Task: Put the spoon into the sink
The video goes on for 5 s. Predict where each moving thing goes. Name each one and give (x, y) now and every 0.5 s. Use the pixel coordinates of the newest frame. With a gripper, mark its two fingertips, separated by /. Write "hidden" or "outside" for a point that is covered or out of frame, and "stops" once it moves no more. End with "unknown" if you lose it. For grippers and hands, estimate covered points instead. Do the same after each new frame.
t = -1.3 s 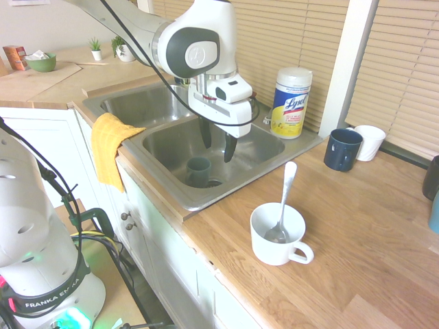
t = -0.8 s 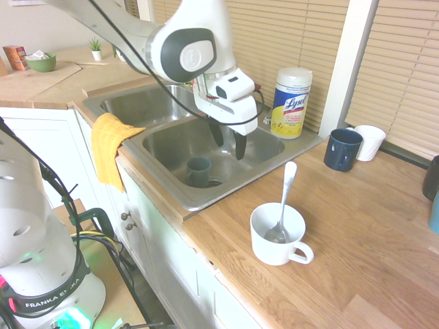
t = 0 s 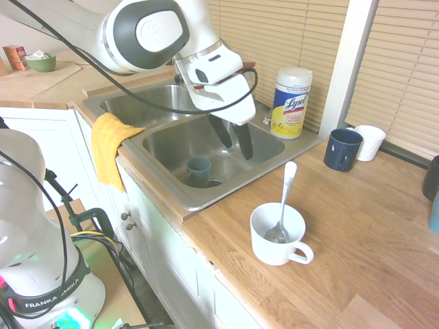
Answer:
metal spoon: (282, 205) (282, 205) (282, 205) (282, 205) (282, 205) (281, 204) (285, 204) (288, 200) (289, 179) (278, 145) (235, 137)
large white cup: (279, 234) (279, 234) (279, 234) (279, 234) (279, 234) (269, 229) (263, 225) stops
robot gripper: (229, 146)/(248, 158) (247, 161)/(266, 175) (266, 192)/(284, 209) (273, 198)/(286, 210) (278, 198)/(286, 205) (283, 201)/(288, 204) (289, 204)/(292, 207) (294, 197)/(297, 199) (293, 170)/(297, 173) (277, 134)/(280, 137) (234, 127)/(236, 129)

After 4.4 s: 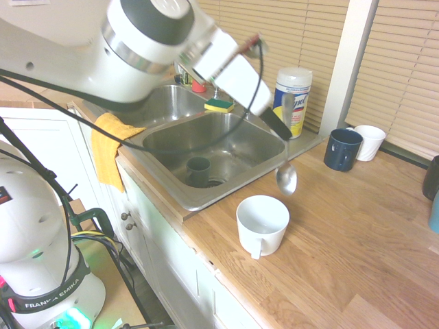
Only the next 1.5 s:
metal spoon: (287, 146) (244, 139) (229, 144) (234, 166)
robot gripper: (286, 136)/(289, 138) (242, 129)/(245, 131) (227, 133)/(229, 135) (231, 161)/(233, 162)

